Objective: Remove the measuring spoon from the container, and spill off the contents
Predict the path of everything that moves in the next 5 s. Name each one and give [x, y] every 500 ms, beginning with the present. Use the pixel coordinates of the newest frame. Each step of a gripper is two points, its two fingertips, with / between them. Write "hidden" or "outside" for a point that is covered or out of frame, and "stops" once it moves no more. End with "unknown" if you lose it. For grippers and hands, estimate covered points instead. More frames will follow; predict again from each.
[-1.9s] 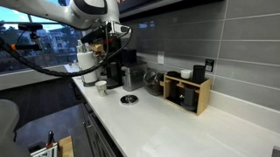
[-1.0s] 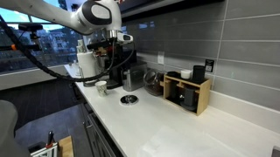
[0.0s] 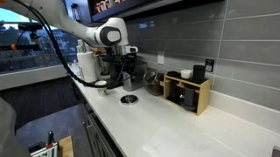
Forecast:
gripper: [133, 82]/[123, 80] [133, 82]/[123, 80] [131, 81]/[123, 77] [136, 82]/[131, 76] [137, 83]/[133, 76] [139, 85]/[136, 77] [144, 86]/[143, 79] [146, 85]/[146, 79] [147, 83]/[147, 81] [148, 81]/[148, 81] [148, 79]/[148, 79]

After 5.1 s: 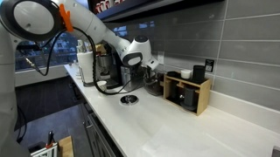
metal measuring spoon with black handle: [149, 80] [149, 80] [149, 80] hidden hidden hidden hidden hidden [139, 90] [143, 96] [147, 100]
dark coffee beans: [152, 84] hidden hidden hidden hidden hidden hidden hidden hidden [143, 98] [147, 101]
gripper: [149, 79]/[149, 78] [149, 78]/[149, 78] [150, 79]/[150, 79] [149, 79]/[149, 78] [142, 79]/[141, 78] [129, 76]/[129, 75] [118, 76]/[118, 76] [119, 78]/[119, 77] [133, 87]/[133, 87] [141, 97]/[141, 96] [144, 100]/[144, 100]

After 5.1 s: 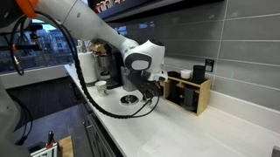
metal measuring spoon with black handle: [148, 100] [149, 101] [150, 102] [150, 101] [151, 101] [151, 100] [153, 99] [154, 99] [152, 104] [155, 104] [157, 106]
gripper: [145, 100]/[144, 100] [146, 100]/[145, 100] [147, 101]/[146, 101] [147, 101]/[147, 100] [148, 100]/[147, 100] [148, 100]/[148, 100] [149, 98]/[149, 98] [151, 97]/[151, 97] [148, 103]/[148, 103] [149, 107]/[149, 106] [152, 105]/[152, 105]

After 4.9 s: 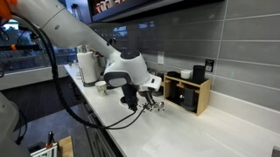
metal measuring spoon with black handle: [157, 105] [159, 110] [162, 113] [164, 115] [166, 118] [166, 120] stops
gripper: [151, 104]/[151, 104] [153, 110]/[153, 110] [156, 111]/[155, 111] [157, 115]/[157, 115] [158, 116]/[159, 116] [158, 117]/[159, 116] [157, 121]/[161, 113] [157, 127]/[163, 113] [155, 113]/[156, 99] [144, 90]/[140, 80] [137, 73]/[129, 69]

